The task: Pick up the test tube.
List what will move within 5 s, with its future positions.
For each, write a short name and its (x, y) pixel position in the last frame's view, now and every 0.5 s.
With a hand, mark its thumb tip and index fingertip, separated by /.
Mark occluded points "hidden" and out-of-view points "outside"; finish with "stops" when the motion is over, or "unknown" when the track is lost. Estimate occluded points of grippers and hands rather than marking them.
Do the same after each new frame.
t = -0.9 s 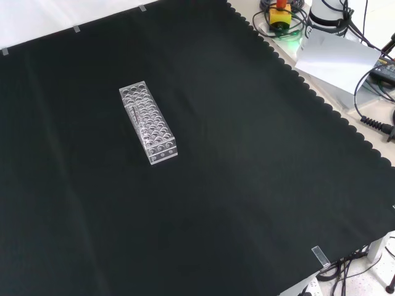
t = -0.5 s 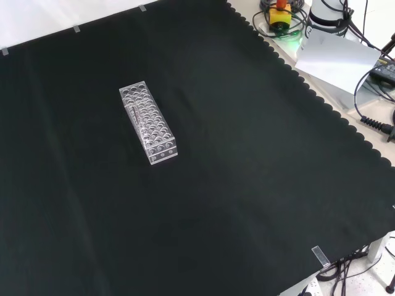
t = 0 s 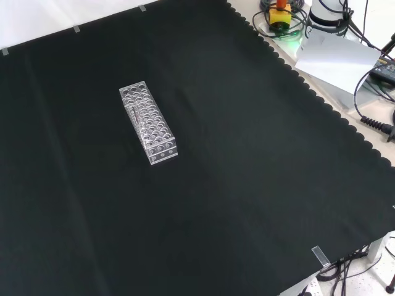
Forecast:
white and black robot hand: outside outside outside (180, 48)/(133, 46) (171, 75)/(125, 76) (162, 93)/(119, 95) (156, 102)/(117, 105) (151, 109)/(117, 112) (149, 113)/(120, 113) (148, 115)/(122, 115) (148, 118)/(128, 118)

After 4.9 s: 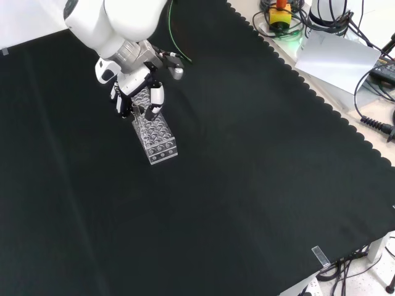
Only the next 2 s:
clear glass test tube: (139, 122) (141, 122) (140, 119) (138, 113) (135, 105)
white and black robot hand: (148, 118)/(128, 118) (146, 118)/(130, 117) (144, 116)/(130, 115) (140, 112)/(128, 109) (136, 104)/(125, 101)

